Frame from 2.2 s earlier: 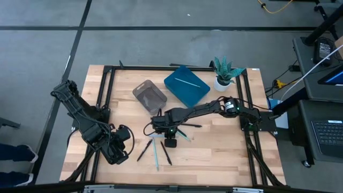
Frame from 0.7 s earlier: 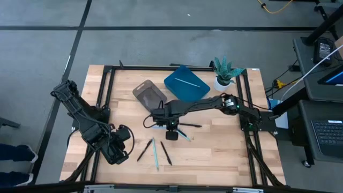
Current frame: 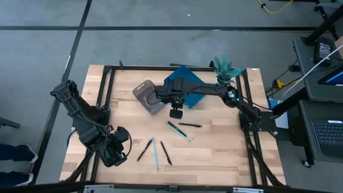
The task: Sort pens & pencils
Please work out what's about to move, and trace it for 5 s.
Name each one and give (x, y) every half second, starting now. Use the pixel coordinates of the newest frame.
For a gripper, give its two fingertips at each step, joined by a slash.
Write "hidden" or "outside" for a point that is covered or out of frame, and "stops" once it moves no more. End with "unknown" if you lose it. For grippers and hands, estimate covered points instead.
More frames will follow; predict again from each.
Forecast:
light blue pencil: (175, 102) (177, 93) (180, 84) (180, 84) (180, 83) (181, 83) (180, 84) (195, 89) (191, 89) (187, 88) (187, 88)
robot's right gripper: (178, 105)/(178, 105) (180, 95)/(180, 95) (184, 86)/(184, 85) (184, 85)/(184, 85) (184, 85)/(185, 84) (184, 85)/(185, 84) (184, 86)/(184, 86) (203, 92)/(203, 91) (197, 92)/(197, 92) (192, 90)/(193, 90) (191, 91)/(191, 90)

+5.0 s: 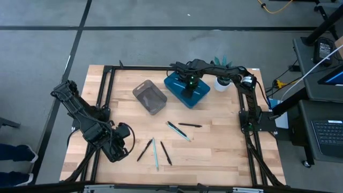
robot's left gripper: (123, 141)/(123, 143) (123, 141)/(123, 143) (123, 142)/(124, 143) (127, 144)/(127, 146) (137, 154)/(138, 155) (155, 149)/(156, 151) (156, 153)/(157, 154) (157, 155)/(158, 156) (157, 156)/(158, 157) (155, 158)/(157, 158) (156, 154)/(158, 154)
robot's right gripper: (191, 91)/(191, 90) (190, 91)/(191, 90) (190, 97)/(192, 94) (182, 130)/(182, 126) (161, 97)/(161, 93) (176, 69)/(178, 66) (178, 69)/(180, 65) (178, 70)/(179, 66) (179, 70)/(180, 67) (179, 70)/(180, 66) (185, 70)/(186, 67)

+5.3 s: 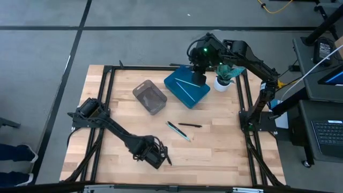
robot's left gripper: (155, 155)/(157, 155) (153, 154)/(155, 154) (155, 153)/(156, 153) (156, 156)/(157, 156) (157, 163)/(159, 163) (157, 166)/(158, 167) (157, 157)/(158, 157) (154, 154)/(155, 154) (150, 156)/(152, 156) (153, 155)/(154, 154) (153, 154)/(155, 154)

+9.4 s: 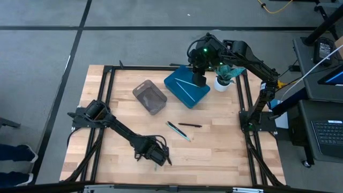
light blue pencil: (154, 154) (153, 152) (147, 151) (146, 151) (146, 151) (146, 151) (146, 151) (147, 151) (147, 151) (148, 151) (151, 150)
robot's left gripper: (156, 156)/(156, 156) (157, 153)/(157, 153) (157, 152)/(157, 152) (151, 151)/(151, 151) (148, 151)/(150, 151) (146, 151)/(148, 151) (146, 150)/(148, 150) (146, 152)/(147, 152) (146, 152)/(147, 152) (147, 151)/(148, 151) (150, 150)/(151, 150)

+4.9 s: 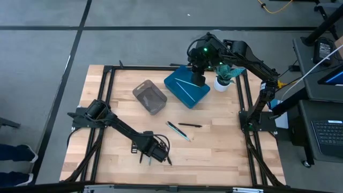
light blue pencil: (151, 150) (151, 150) hidden hidden hidden hidden (151, 129) hidden (157, 108) stops
robot's left gripper: (150, 150)/(151, 150) (150, 150)/(151, 151) (153, 151)/(154, 151) (155, 149)/(156, 149) (154, 144)/(155, 144) (151, 135)/(152, 135) (152, 124)/(154, 125) (156, 115)/(157, 115) (157, 110)/(158, 110) stops
robot's right gripper: (187, 69)/(188, 66) (187, 69)/(188, 66) (187, 69)/(188, 66) (187, 69)/(188, 66) (190, 63)/(191, 60) (194, 53)/(195, 51) (199, 50)/(200, 47) (194, 62)/(195, 60) (180, 77)/(180, 75) (173, 86)/(172, 84) (168, 94)/(166, 92)

